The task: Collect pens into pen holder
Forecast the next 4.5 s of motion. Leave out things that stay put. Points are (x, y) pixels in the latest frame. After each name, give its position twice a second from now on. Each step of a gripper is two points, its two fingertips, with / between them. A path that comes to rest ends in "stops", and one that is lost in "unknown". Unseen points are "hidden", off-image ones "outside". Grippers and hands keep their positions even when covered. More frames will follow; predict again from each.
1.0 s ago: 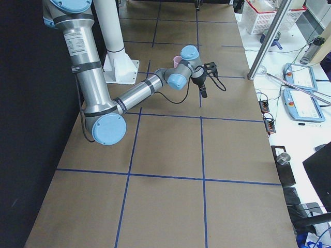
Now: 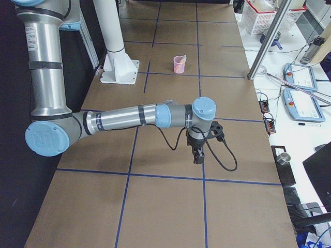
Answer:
robot's left gripper: outside outside outside outside/(183, 2) outside/(182, 3) outside/(181, 3) outside/(181, 1) stops
robot's right gripper: (190, 144)/(196, 160) (181, 159)/(185, 177) (178, 161)/(182, 179) (178, 160)/(183, 178) (179, 160)/(183, 178) (179, 159)/(183, 178) (179, 159)/(183, 177) (178, 158)/(183, 176) (177, 157)/(180, 175) (177, 155)/(181, 174)

